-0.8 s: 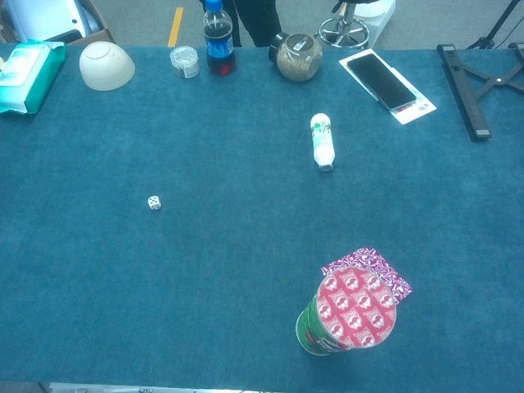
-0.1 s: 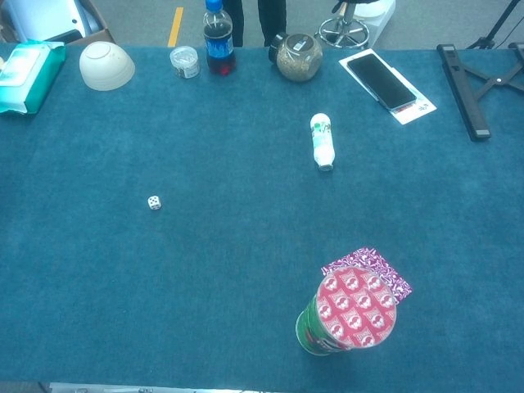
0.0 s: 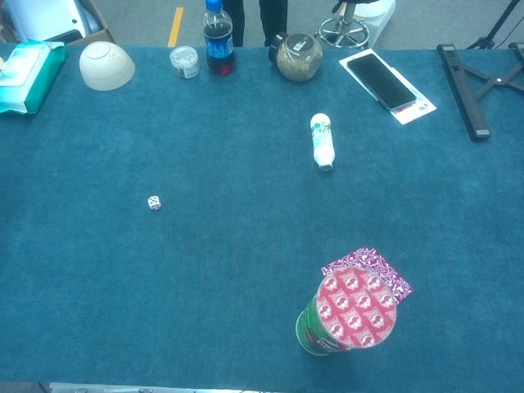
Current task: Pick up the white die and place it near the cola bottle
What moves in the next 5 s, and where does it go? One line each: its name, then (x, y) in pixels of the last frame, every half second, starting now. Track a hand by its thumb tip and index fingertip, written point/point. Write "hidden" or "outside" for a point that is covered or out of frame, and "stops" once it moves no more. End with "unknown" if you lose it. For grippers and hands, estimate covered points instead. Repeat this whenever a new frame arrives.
five-fingered robot hand: outside outside (63, 186)/(69, 157) (104, 198)/(110, 172) (134, 201)/(140, 179) (149, 203)/(144, 185) (158, 209)/(150, 192) (160, 210)/(153, 195) (156, 211)/(153, 195) stops

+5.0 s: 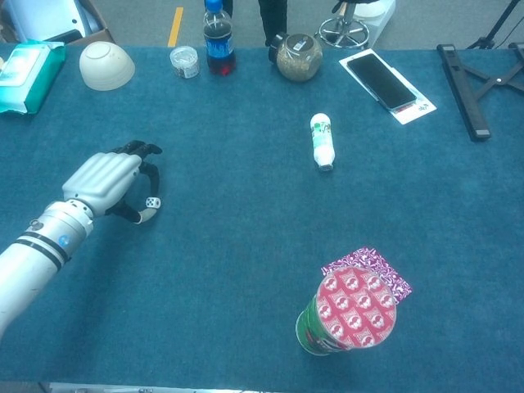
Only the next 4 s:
white die: (153, 202) (130, 167) (101, 156) (84, 112) (148, 119) (192, 93) (200, 88) stops
five-fingered robot hand: (155, 210)/(154, 196) (132, 175)/(130, 160) (102, 165)/(101, 148) (87, 124)/(83, 101) (56, 139)/(52, 108) (42, 151)/(37, 122) (32, 152)/(29, 124) outside outside

